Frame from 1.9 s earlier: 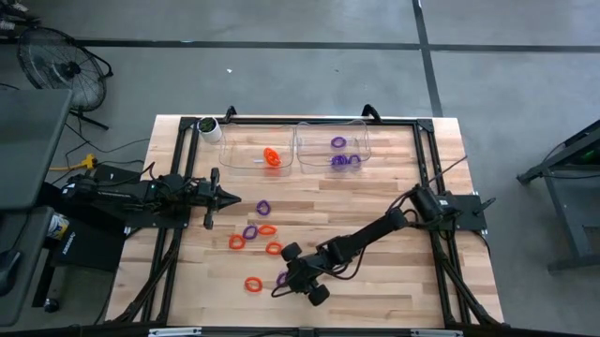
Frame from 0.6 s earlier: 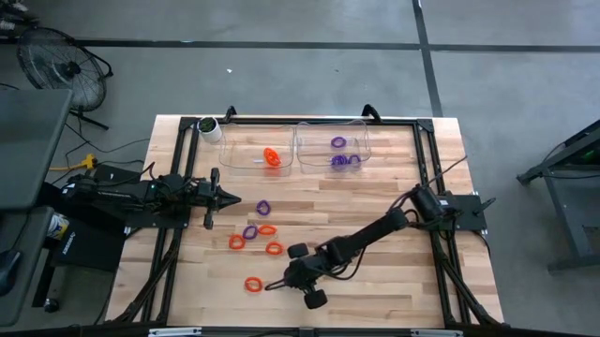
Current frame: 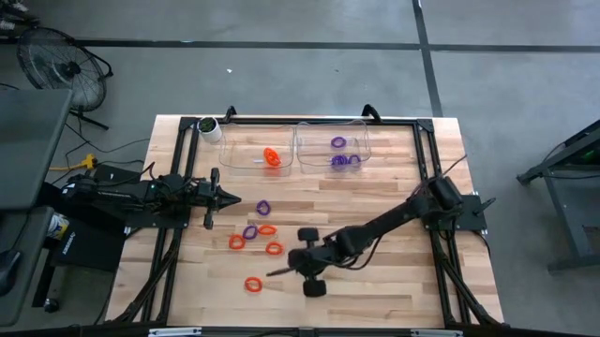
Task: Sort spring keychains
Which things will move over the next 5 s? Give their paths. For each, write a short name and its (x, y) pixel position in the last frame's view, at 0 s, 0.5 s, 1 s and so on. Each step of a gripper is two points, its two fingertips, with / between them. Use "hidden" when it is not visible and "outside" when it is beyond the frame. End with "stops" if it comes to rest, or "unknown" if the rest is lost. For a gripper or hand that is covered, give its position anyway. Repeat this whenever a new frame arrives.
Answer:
robot's right gripper: (294, 267)/(294, 267) (312, 214)/(312, 214) (330, 148)/(330, 148) (335, 136)/(338, 135) (334, 135)/(342, 131) (356, 140)/(358, 137) (357, 173)/(357, 173) (361, 201)/(361, 201) (371, 201)/(371, 201) (373, 203)/(373, 203) (373, 206)/(373, 206)

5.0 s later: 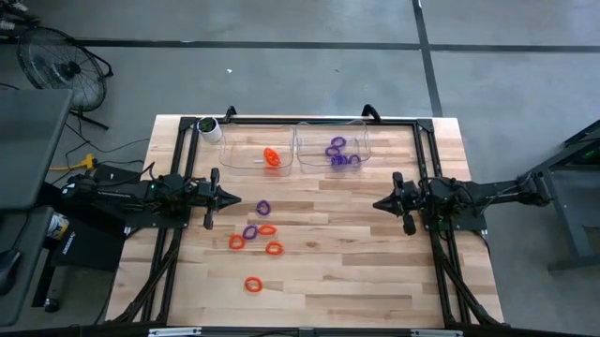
robot's left gripper: (241, 201)/(241, 201) (241, 201)/(241, 201) (241, 201)/(241, 201) (241, 201)/(241, 201) (241, 201)/(241, 201) (237, 202)/(237, 202) (243, 203)/(244, 203) (239, 211)/(239, 211) (230, 221)/(230, 221) (232, 226)/(235, 233) (231, 228)/(236, 240)

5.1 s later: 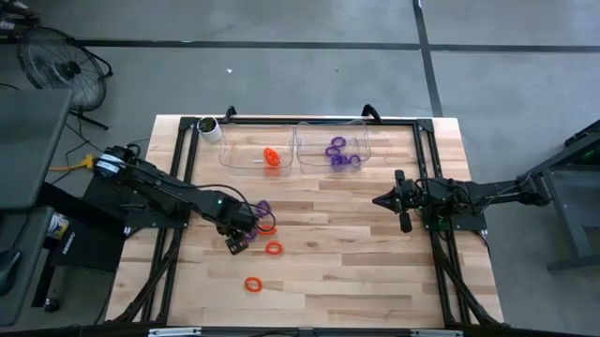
orange spring keychain: (236, 242) (236, 242) (236, 242) (237, 243) (237, 242) (237, 232) (243, 198) (251, 167) (259, 160) (261, 161) hidden
robot's left gripper: (232, 228)/(237, 240) (234, 228)/(239, 241) (235, 229)/(238, 238) (236, 233)/(237, 236) (234, 234)/(234, 234) (234, 224)/(235, 224) (244, 182)/(245, 183) (251, 148)/(252, 149) (258, 148)/(258, 149) (258, 146)/(261, 153) (256, 150)/(261, 160)

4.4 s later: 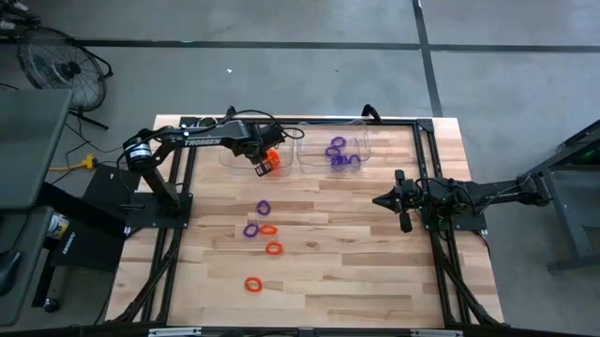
orange spring keychain: (261, 161) hidden hidden hidden (244, 159) (244, 159) (244, 159) (244, 159) (244, 159) hidden hidden
purple spring keychain: (263, 208) (263, 208) (263, 208) (263, 208) (263, 208) (264, 208) (266, 210) (269, 212) (272, 213) (282, 201) (296, 182)
robot's left gripper: (258, 147)/(260, 152) (256, 147)/(260, 157) (252, 169)/(257, 179) (254, 194)/(261, 202) (258, 197)/(265, 206) (259, 200)/(267, 208) (264, 204)/(266, 208) (265, 207)/(265, 208) (268, 207)/(268, 207) (286, 197)/(286, 197) (301, 166)/(301, 166)

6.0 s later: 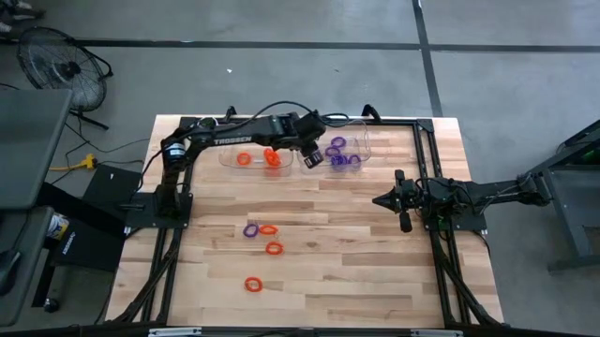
robot's left gripper: (311, 136)/(314, 142) (308, 143)/(314, 156) (299, 165)/(301, 171) (285, 194)/(286, 194) (263, 211)/(263, 212) (244, 228)/(245, 229) (243, 222)/(248, 231) (247, 220)/(252, 229) (245, 224)/(250, 233) (247, 229)/(248, 230) (249, 227)/(250, 227)

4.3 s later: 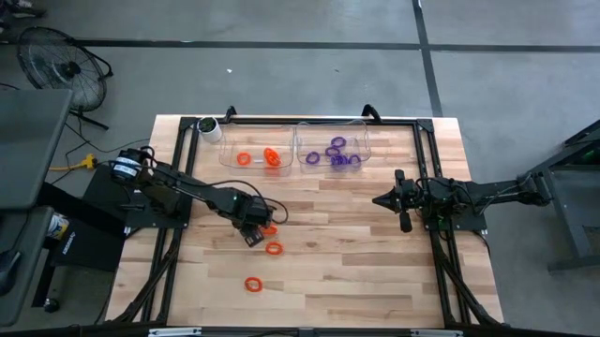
purple spring keychain: (250, 233) (257, 232) (264, 229) (281, 201) (297, 173) (312, 156) (322, 151) (330, 158) stops
robot's left gripper: (246, 227)/(248, 231) (248, 229)/(248, 230) (265, 221)/(265, 221) (289, 191)/(289, 191) (301, 162)/(301, 162) (315, 141)/(315, 141) (324, 134)/(325, 134) (322, 133)/(328, 141) (318, 141)/(324, 149) (306, 167)/(309, 170) (289, 188)/(291, 191)

